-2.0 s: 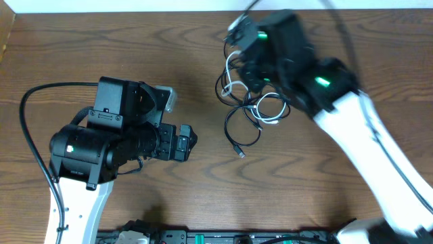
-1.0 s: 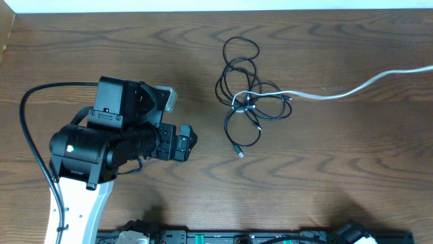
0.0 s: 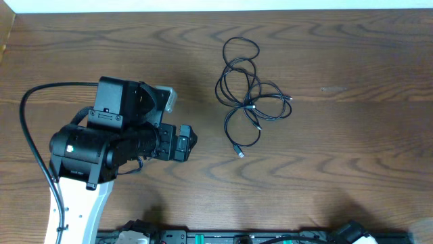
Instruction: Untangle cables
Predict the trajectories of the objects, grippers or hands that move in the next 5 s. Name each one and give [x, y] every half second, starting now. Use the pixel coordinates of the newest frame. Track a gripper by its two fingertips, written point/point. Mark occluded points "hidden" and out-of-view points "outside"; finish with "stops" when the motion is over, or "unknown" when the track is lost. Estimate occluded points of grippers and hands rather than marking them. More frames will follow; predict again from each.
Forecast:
white cable: hidden [357, 89] [385, 91] [408, 107] [419, 112] [419, 112] [419, 113] [418, 115] [428, 107] hidden hidden
robot's left gripper: [160, 131]/[195, 139] [159, 136]/[195, 143] [158, 139]/[194, 146] [158, 141]/[194, 147] [158, 140]/[194, 147] [159, 140]/[195, 146] [159, 140]/[195, 146] [159, 139]/[195, 145] [161, 138]/[196, 141] [165, 138]/[199, 140] [167, 131]/[201, 133]
robot's right gripper: outside outside outside outside outside [418, 111]/[426, 143] [412, 108]/[424, 132] outside outside outside outside

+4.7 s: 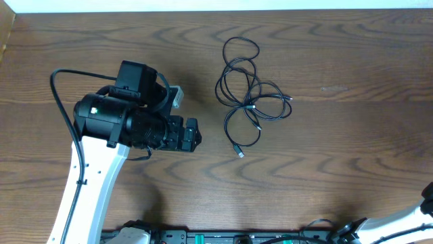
long black cable: [248, 97] [248, 97] [248, 97] [248, 97] [242, 95] [244, 89] [267, 90] [311, 118] [315, 124] stops
short black cable: [250, 91] [250, 91] [250, 91] [250, 91] [244, 88] [244, 80] [263, 80] [301, 124] [311, 139] [309, 138] [305, 135]
robot's left gripper: [165, 137]/[200, 139] [169, 121]/[203, 124] [150, 114]/[187, 117] [148, 124]/[185, 129] [148, 124]/[185, 128] [151, 115]/[184, 119] [170, 92]/[185, 95] [208, 106]/[224, 111] [260, 153]/[268, 179] [257, 121]/[274, 144] [268, 137]/[274, 143]
robot's right gripper: outside [389, 64]/[407, 83] [281, 105]/[301, 89] [259, 87]/[273, 66] [262, 91]/[262, 91] [275, 45]/[275, 45] [323, 43]/[323, 43] [407, 72]/[407, 72] [399, 71]/[399, 71] [395, 75]/[395, 75] [391, 78]/[391, 78]

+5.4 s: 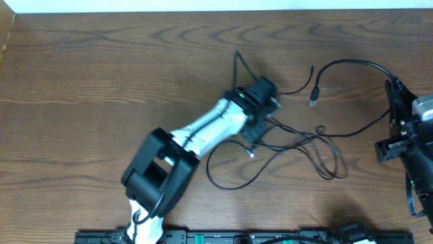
long black cable: [311, 127] [275, 134] [238, 141] [216, 142] [216, 132] [215, 122] [211, 122] [210, 122] [209, 122] [210, 123] [212, 125]
short black cable: [301, 134] [232, 126] [162, 118] [132, 114] [161, 113] [189, 112] [188, 112] [187, 112] [187, 112] [184, 110] hidden
robot's left gripper: [248, 128]/[249, 129] [108, 91]/[109, 90] [50, 112]/[51, 110] [118, 69]/[119, 69] [174, 46]/[175, 46] [142, 46]/[143, 47] [138, 54]/[139, 55] [138, 51]/[138, 52] [139, 52]/[140, 53] [141, 55]/[141, 55] [141, 56]/[142, 57]
robot's right gripper: [388, 82]/[388, 82] [429, 85]/[429, 85] outside outside [301, 120]/[337, 82] [273, 130]/[293, 94] [243, 135]/[254, 105] [237, 136]/[242, 107] [223, 148]/[224, 118] [221, 134]/[221, 134] [227, 111]/[227, 111]

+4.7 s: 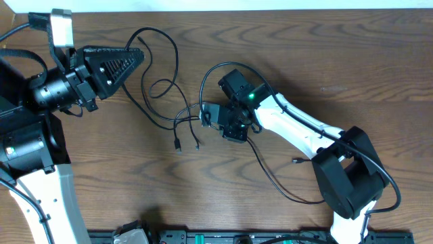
long black cable: [210, 123] [214, 127] [219, 132] [211, 136] [209, 138] [209, 139] [211, 139] [212, 139] [212, 139] [212, 141] [211, 148]
short black cable: [181, 108] hidden hidden hidden hidden [377, 62] [407, 101] [423, 142] hidden hidden hidden
robot's left gripper: [141, 55]/[141, 56] [142, 58]/[142, 58] [142, 58]/[142, 58] [142, 58]/[142, 58] [143, 59]/[143, 60] [145, 61]/[146, 61] [153, 63]/[153, 63] [153, 63]/[153, 64] [153, 63]/[153, 64] [153, 64]/[154, 64] [156, 77]/[157, 78]
robot's right gripper: [223, 133]/[223, 133] [255, 62]/[255, 62] outside outside outside outside outside outside outside outside [420, 135]/outside

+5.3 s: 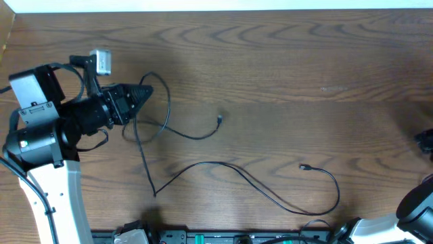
long black cable: [210, 155] [213, 166] [218, 171] [228, 170] [257, 164] [276, 145] stops
robot's left gripper: [149, 89]/[149, 89] [165, 105]/[167, 106] [177, 112]/[178, 113] [190, 113]/[191, 113] [272, 78]/[273, 79] [283, 97]/[294, 103] [238, 144]/[256, 152] [210, 119]/[233, 130] [191, 144]/[215, 158] [189, 149]/[213, 162] [189, 148]/[213, 162]
robot's right gripper: [432, 155]/outside [396, 150]/[424, 172] [387, 144]/[408, 164] [415, 126]/outside outside outside outside outside [423, 147]/outside [405, 151]/[427, 172] [414, 152]/outside

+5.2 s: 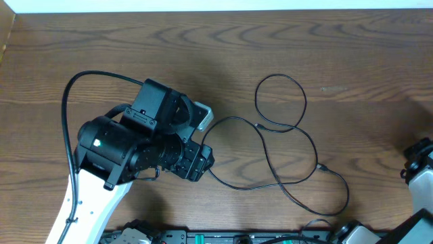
robot's left gripper: [189, 148]/[213, 162] [188, 151]/[212, 165] [188, 151]/[212, 165] [188, 152]/[212, 165] [188, 152]/[212, 166] [187, 153]/[212, 166] [191, 142]/[215, 154] [159, 120]/[188, 120] [154, 120]/[183, 119] stops
robot's right gripper: [430, 151]/outside outside [431, 164]/outside [430, 156]/[430, 156] outside outside [408, 72]/[422, 96] [304, 115]/[330, 125] [276, 162]/[300, 146] [268, 179]/[287, 156] [278, 196]/[292, 177]

